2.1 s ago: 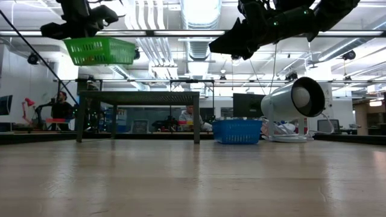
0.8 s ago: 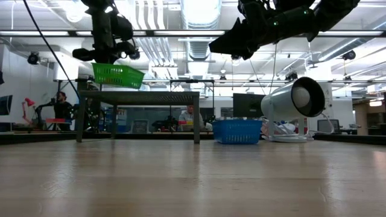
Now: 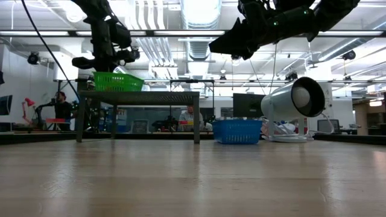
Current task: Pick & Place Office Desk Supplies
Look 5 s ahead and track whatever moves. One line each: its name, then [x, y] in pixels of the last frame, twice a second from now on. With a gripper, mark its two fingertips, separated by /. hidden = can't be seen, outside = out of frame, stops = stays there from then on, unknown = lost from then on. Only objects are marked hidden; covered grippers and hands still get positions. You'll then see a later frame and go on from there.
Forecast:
robot's left gripper: [106, 87]/[107, 87] [103, 89]/[105, 89] [100, 94]/[104, 93] [97, 93]/[106, 92] [93, 74]/[102, 72] [93, 44]/[101, 41] [106, 14]/[113, 9] outside outside outside outside

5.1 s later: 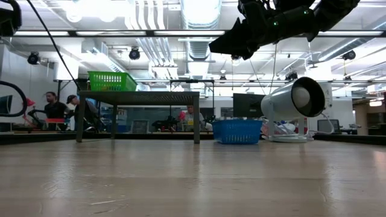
blue plastic basket: [237, 131] [237, 131] [237, 131] [237, 131] [237, 131] [238, 131] [238, 131] [239, 131] [238, 125] [231, 98] [222, 61]
robot's right gripper: [210, 47]/[210, 50] [209, 45]/[209, 47] [214, 56]/[215, 58] [233, 82]/[232, 81] [245, 110]/[244, 112] [242, 122]/[240, 123] [242, 126]/[241, 126] [242, 128]/[242, 128] [238, 120]/[238, 120] [236, 101]/[236, 101] [228, 58]/[228, 58]

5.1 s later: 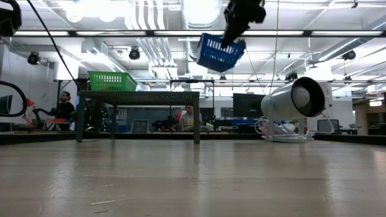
blue plastic basket: [220, 53] [202, 44] [180, 56] [180, 71] [185, 78] [186, 82] stops
robot's right gripper: [224, 50]/[224, 50] [205, 36]/[205, 36] [184, 48]/[184, 48] [183, 62]/[183, 62] [185, 72]/[185, 72] [186, 78]/[186, 78] [185, 78]/[185, 78] [183, 72]/[183, 72] [185, 43]/[186, 44] [194, 40]/[194, 41] [210, 56]/[210, 56]

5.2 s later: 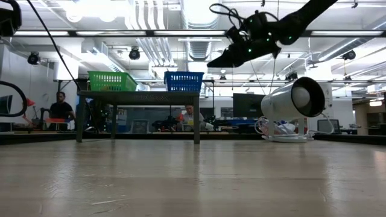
blue plastic basket: [184, 82] [184, 82] [180, 81] [174, 81] [166, 80] [159, 80] [156, 80] [155, 80] [153, 79] [150, 79] [148, 79]
robot's right gripper: [208, 64]/[208, 64] [200, 81]/[200, 81] [204, 90]/[204, 90] [192, 91]/[192, 91] [182, 83]/[182, 83] [174, 85]/[175, 86] [172, 83]/[173, 84] [185, 88]/[186, 89] [181, 89]/[181, 90] [179, 78]/[179, 79] [170, 75]/[171, 76]

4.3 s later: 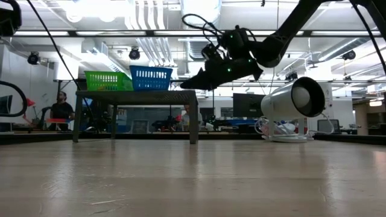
blue plastic basket: [151, 79] [149, 79] [147, 78] [146, 78] [147, 79] [146, 79] [142, 80] stops
robot's right gripper: [180, 85]/[181, 86] [172, 78]/[174, 78] [168, 72]/[169, 73] [168, 71]/[170, 72] [175, 67]/[177, 68] [168, 72]/[173, 73] [151, 75]/[157, 76] [152, 80]/[158, 80] [196, 47]/[199, 48] [244, 34]/[243, 37] [326, 29]/[321, 36]

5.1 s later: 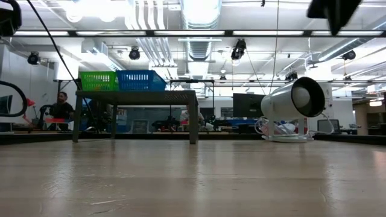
robot's right gripper: [339, 26]/[332, 33] outside outside outside outside outside outside outside outside outside outside

